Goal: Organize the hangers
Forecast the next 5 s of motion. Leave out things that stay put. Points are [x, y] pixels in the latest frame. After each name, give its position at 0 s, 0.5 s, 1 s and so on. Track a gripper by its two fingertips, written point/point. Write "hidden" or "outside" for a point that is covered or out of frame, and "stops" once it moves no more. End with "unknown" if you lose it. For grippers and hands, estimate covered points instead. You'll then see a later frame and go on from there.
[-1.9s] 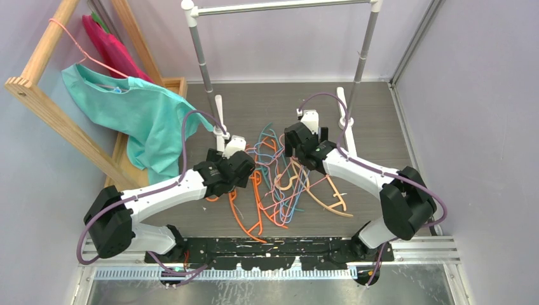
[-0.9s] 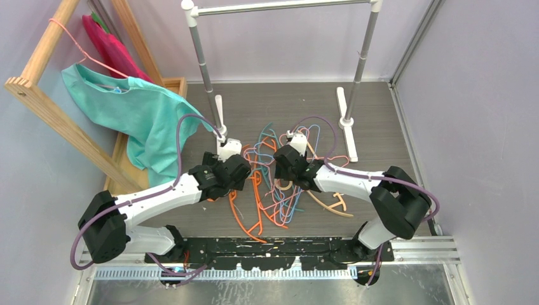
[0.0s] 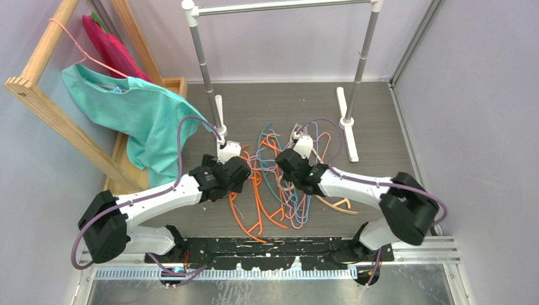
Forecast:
pink wire hanger: [286, 167] [291, 135] [281, 73] [279, 72] [304, 53] [323, 52] [316, 55] [314, 50] [318, 54] stops
robot's right gripper: [289, 169]/[289, 169] [277, 125]/[277, 125] [272, 74]/[272, 74] [267, 80]/[267, 80] [294, 47]/[294, 47] [314, 53]/[317, 56] [327, 86]/[343, 96] [294, 180]/[309, 180] [284, 194]/[298, 192] [287, 193]/[301, 191] [281, 193]/[292, 189]

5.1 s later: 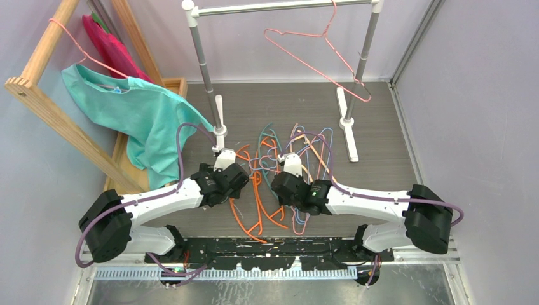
pink wire hanger: [296, 179] [297, 179] [295, 173] [281, 142] [264, 110] [273, 68] [275, 52] [300, 52] [282, 55] [305, 55] [299, 57]
robot's right gripper: [282, 194]/[293, 191] [288, 201]/[296, 199] [291, 198]/[291, 198] [274, 166]/[274, 166] [252, 132]/[253, 132] [258, 89]/[258, 89] [262, 72]/[263, 72] [285, 72]/[286, 72] [295, 76]/[306, 82] [280, 148]/[293, 145] [289, 191]/[300, 188]

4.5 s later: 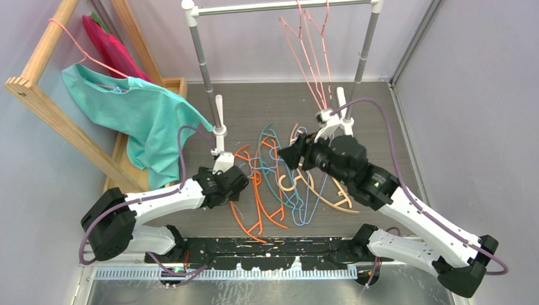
pink wire hanger: [318, 55] [319, 56] [320, 57] [321, 55] [319, 55] [321, 55] [318, 55] [315, 55] [319, 57] [339, 54] [353, 55]
pink wire hanger: [305, 55] [299, 57] [294, 59] [296, 56] [296, 55] [300, 55] [292, 55] [293, 52] [310, 56] [335, 54] [349, 55]
blue wire hanger: [305, 174] [305, 174] [305, 174] [289, 163] [250, 127] [237, 82] [260, 55] [278, 53] [306, 52] [325, 53] [342, 54]
robot's right gripper: [279, 150]/[293, 146] [289, 191]/[300, 188] [294, 190]/[297, 189] [284, 175]/[284, 175] [239, 144]/[239, 143] [234, 102]/[234, 101] [250, 67]/[250, 67] [267, 69]/[268, 69] [296, 65]/[297, 66] [316, 69]/[317, 70] [335, 69]/[336, 69]

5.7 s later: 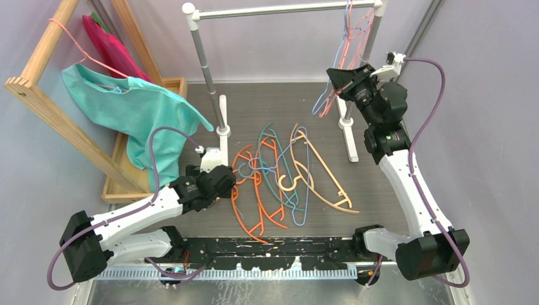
pink wire hanger: [350, 54] [344, 54] [340, 55] [336, 53] stops
pink wire hanger: [344, 55] [338, 55] [335, 55] [332, 53] stops
blue wire hanger: [339, 54] [333, 53] [326, 54] [321, 54] stops
blue wire hanger: [286, 174] [286, 174] [286, 174] [286, 174] [286, 174] [286, 174] [287, 173] [288, 172] [288, 172] [285, 168] [275, 154]
beige plastic hanger: [316, 174] [316, 174] [316, 174] [316, 174] [316, 174] [316, 174] [317, 173] [318, 172] [318, 172] [321, 178] [323, 184]
robot's right gripper: [329, 70]/[330, 70] [326, 64]/[327, 64] [319, 66]/[319, 66] [324, 68]/[335, 71] [257, 135]/[267, 129] [274, 189]/[280, 186] [277, 189]/[282, 186] [278, 184]/[285, 180] [284, 189]/[289, 186] [285, 185]/[285, 185] [266, 169]/[266, 169]

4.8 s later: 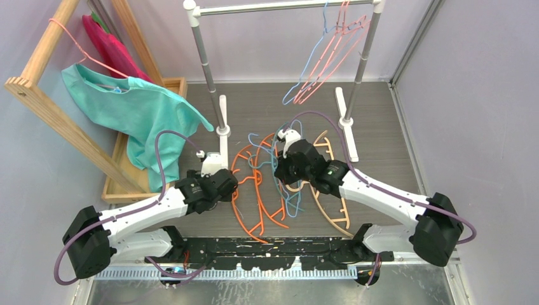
blue wire hanger: [282, 164] [260, 132] [237, 100] [239, 71] [273, 54] [300, 51] [302, 51] [306, 52] stops
robot's right gripper: [276, 174]/[276, 174] [248, 159]/[248, 159] [227, 120]/[228, 120] [232, 70]/[232, 70] [259, 53]/[259, 53] [293, 52]/[293, 52] [293, 57]/[301, 62] [290, 85]/[302, 84] [300, 181]/[313, 179] [310, 201]/[320, 201] [313, 206]/[319, 206]

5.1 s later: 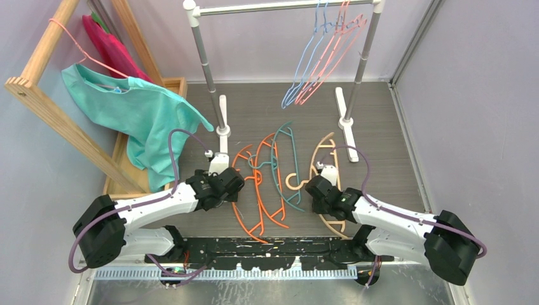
beige plastic hanger: [324, 186] [309, 175] [260, 155] [231, 103] [211, 63] [219, 51] [218, 51] [217, 59] [217, 63] stops
robot's right gripper: [315, 206]/[317, 206] [293, 180]/[294, 180] [252, 164]/[253, 164] [218, 114]/[219, 114] [203, 78]/[204, 78] [212, 54]/[213, 54] [209, 61]/[210, 62] [217, 82]/[231, 84] [242, 150]/[262, 141] [277, 194]/[290, 187] [280, 198]/[286, 195]

